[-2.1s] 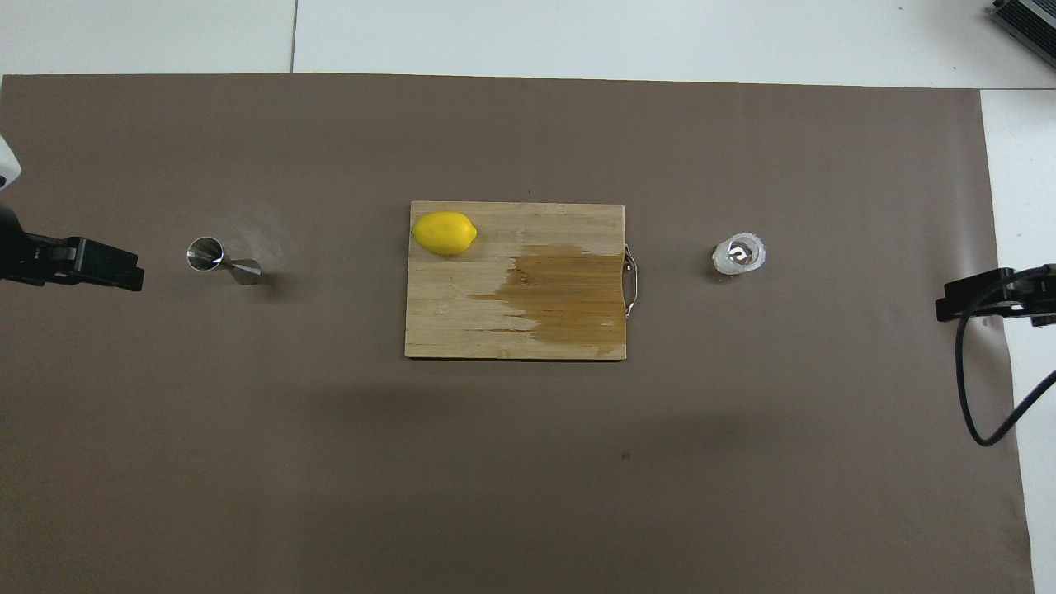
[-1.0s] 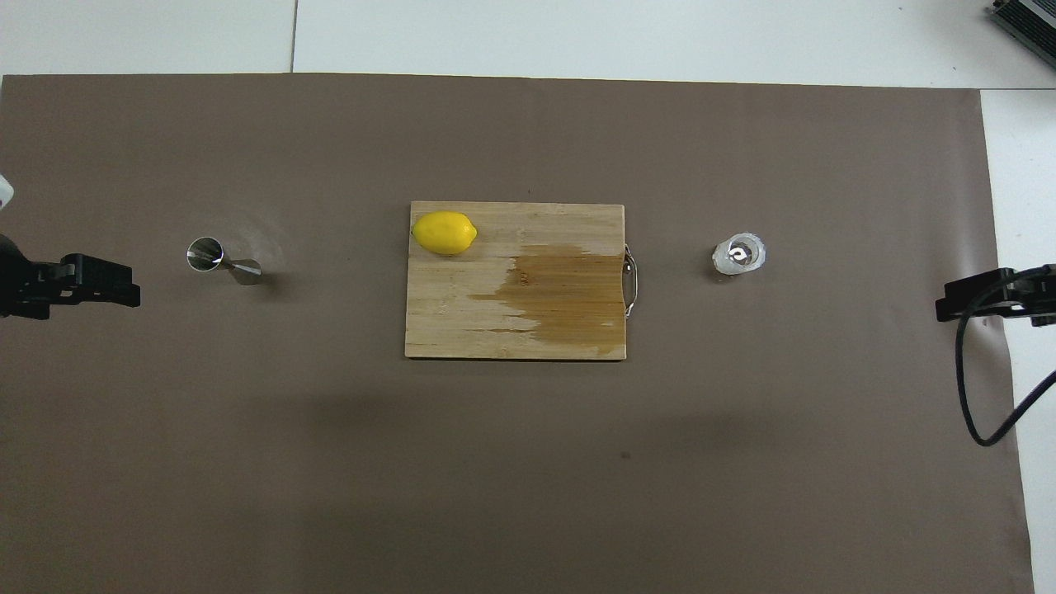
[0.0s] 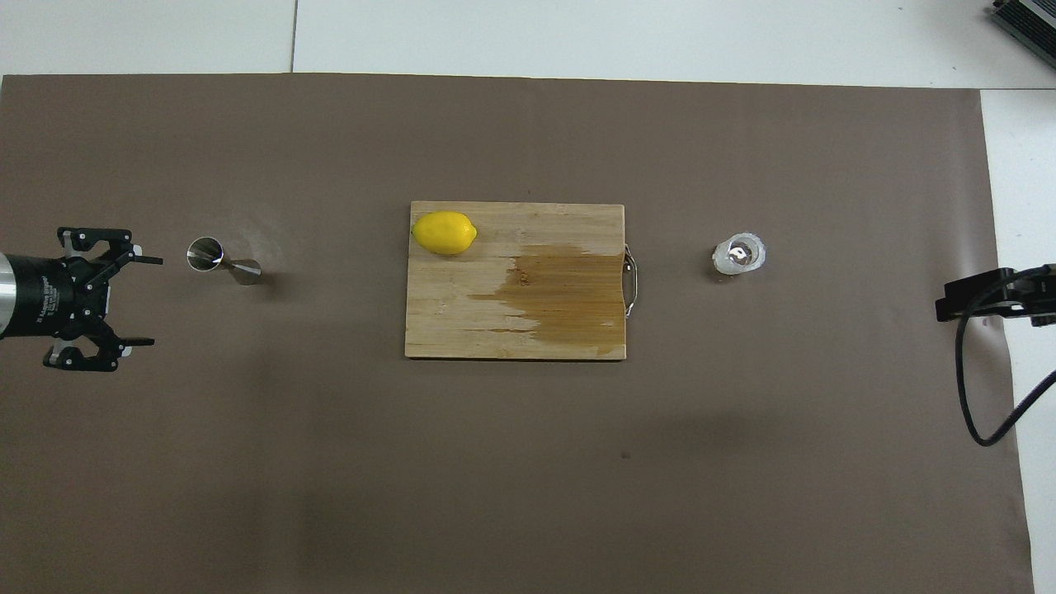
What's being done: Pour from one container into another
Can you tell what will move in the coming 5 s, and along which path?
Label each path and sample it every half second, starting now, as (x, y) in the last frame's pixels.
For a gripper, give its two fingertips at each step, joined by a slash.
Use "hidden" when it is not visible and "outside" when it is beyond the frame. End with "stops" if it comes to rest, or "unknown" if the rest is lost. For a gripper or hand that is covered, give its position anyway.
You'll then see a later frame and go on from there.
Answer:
robot's left gripper: (150, 261)/(144, 336) (143, 258)/(180, 315) (134, 259)/(186, 295) (160, 246)/(216, 273) (168, 243)/(225, 266) (176, 241)/(234, 263) (174, 242)/(231, 263) (178, 247)/(235, 268) (189, 248)/(233, 264) (194, 249)/(230, 262) (198, 250)/(228, 261)

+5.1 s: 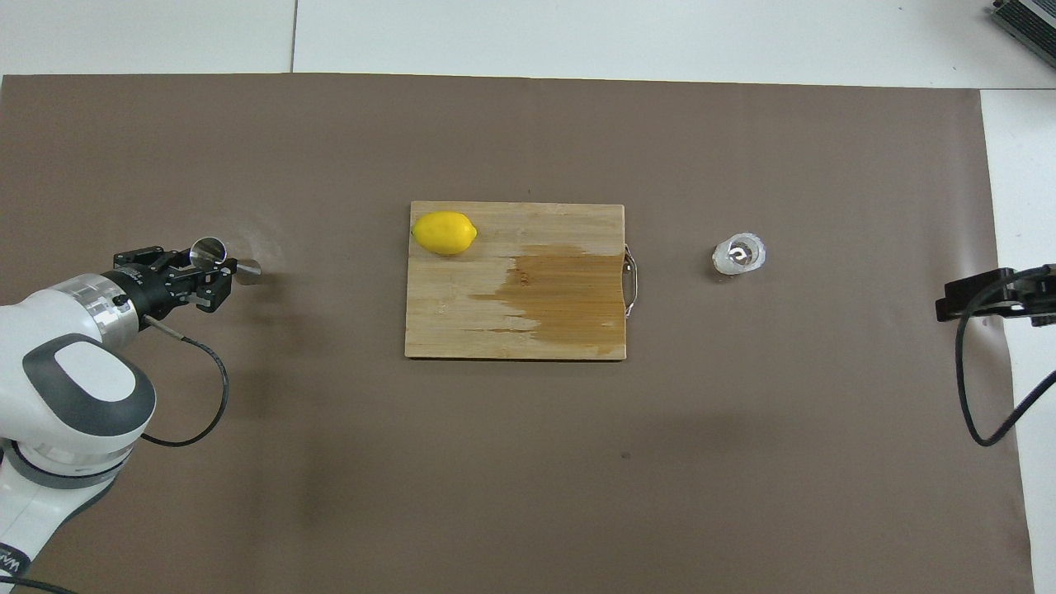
steel jigger: (224, 261) (225, 261) (227, 259) (234, 251) (247, 233) (321, 229) (415, 228) (499, 229) (548, 243) (576, 265) (581, 267)
robot's left gripper: (198, 250)/(228, 261) (198, 250)/(228, 261) (201, 249)/(231, 261) (206, 246)/(235, 259) (220, 219)/(247, 235) (291, 206)/(317, 229) (403, 214)/(428, 244) (486, 207)/(512, 236) (536, 225)/(559, 253) (567, 247)/(588, 275) (570, 248)/(590, 276)

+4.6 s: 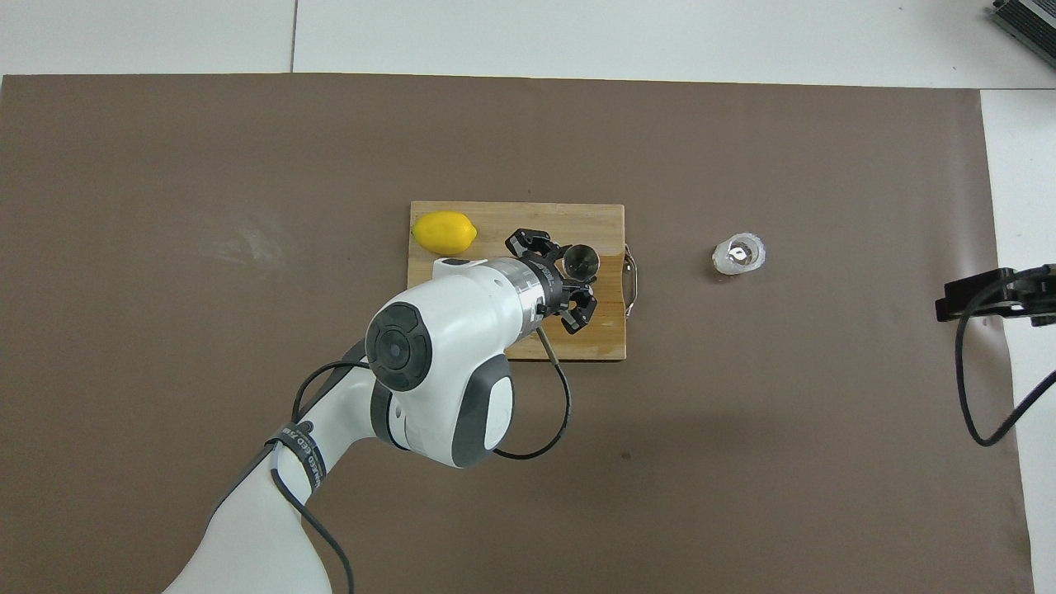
robot's left gripper: (569, 249)/(589, 277) (570, 249)/(590, 277) (571, 257)/(590, 284) (570, 256)/(591, 286) (559, 246)/(595, 298) (559, 232)/(597, 288) (505, 188)/(536, 255) (477, 174)/(475, 251) (400, 177)/(367, 249) (306, 194)/(244, 245) (219, 221)/(137, 230)
robot's right gripper: (1034, 314)/(945, 310) (1034, 314)/(945, 310) (1034, 314)/(945, 310) (1034, 314)/(945, 310) (1034, 314)/(945, 310) (1034, 314)/(945, 310) (1034, 314)/(945, 310) (1034, 314)/(945, 310) (1035, 315)/(945, 311) outside/(993, 318) outside/(1053, 327)

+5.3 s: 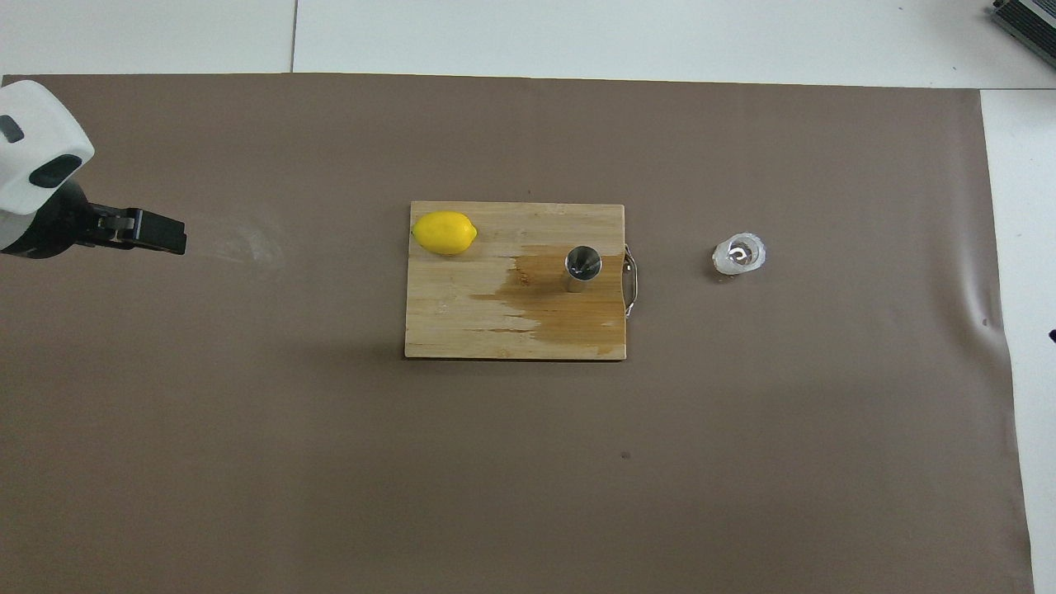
small clear glass: (739, 254) (739, 254) (739, 254) (739, 254) (739, 254) (739, 254) (739, 252) (738, 248) (731, 228) (701, 212) (652, 226)
robot's left gripper: (176, 242)/(91, 236) (103, 253)/(14, 245) (80, 258)/outside (75, 262)/outside (101, 279)/(7, 270) (120, 284)/(26, 274) (119, 288)/(24, 282) (128, 303)/(33, 296) stops
robot's right gripper: outside (988, 245)/(963, 303) (822, 219)/(809, 274) (772, 234)/(767, 286) (748, 230)/(743, 282) (740, 224)/(735, 277) (726, 232)/(723, 284) (723, 237)/(721, 272) (722, 221)/(719, 250) (676, 201)/(671, 233) (630, 219)/(625, 252)

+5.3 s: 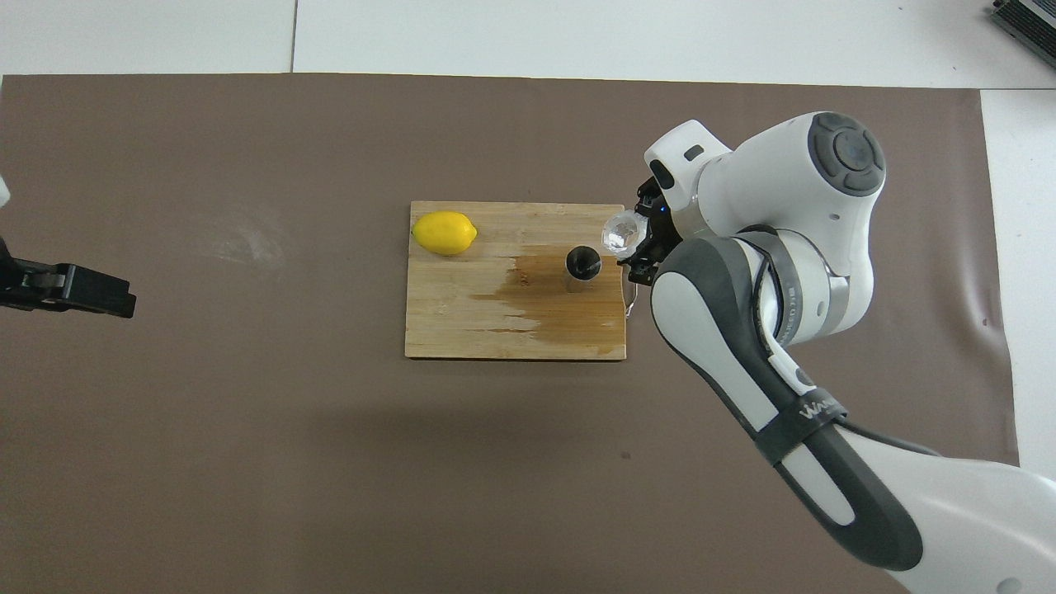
small clear glass: (624, 234) (612, 243) (606, 247) (603, 250) (602, 251) (604, 249) (601, 247) (615, 237) (669, 216) (732, 214) (758, 235)
robot's right gripper: (627, 226)/(624, 260) (628, 230)/(623, 264) (621, 230)/(615, 265) (620, 231)/(614, 265) (621, 231)/(614, 266) (623, 231)/(615, 265) (622, 230)/(613, 264) (625, 228)/(613, 262) (667, 209)/(657, 242) (735, 204)/(726, 235) (746, 225)/(735, 254)

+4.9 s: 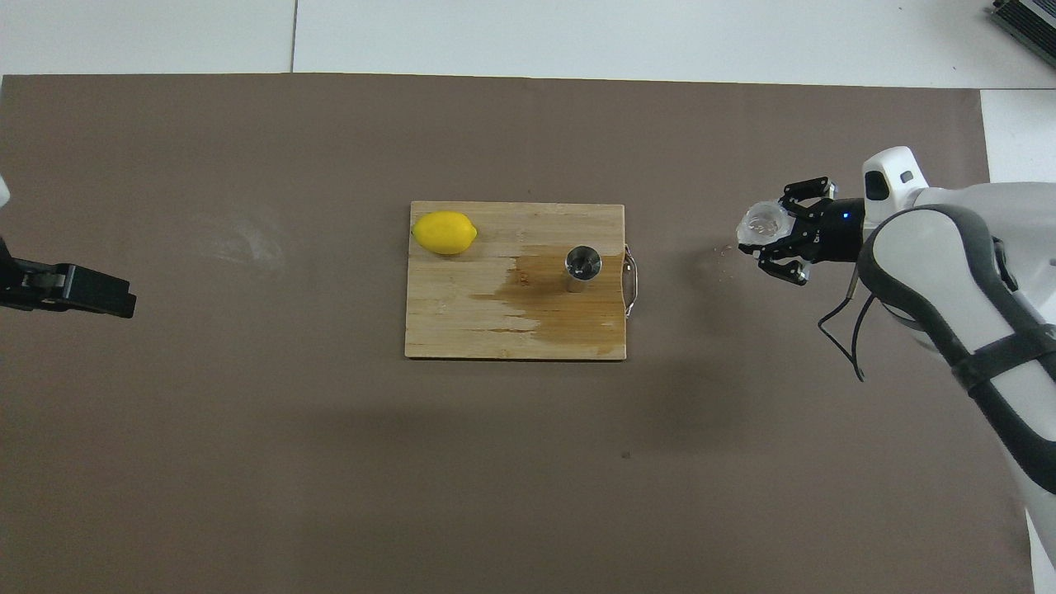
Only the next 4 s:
small clear glass: (764, 224) (754, 248) (750, 253) stops
robot's right gripper: (753, 214)/(743, 244) (743, 240)/(734, 268) (736, 240)/(727, 268) (742, 230)/(727, 277) (755, 219)/(739, 274) (794, 237)/(766, 284) (841, 280)/(796, 309) (915, 291)/(844, 296) (1001, 294)/(914, 294)

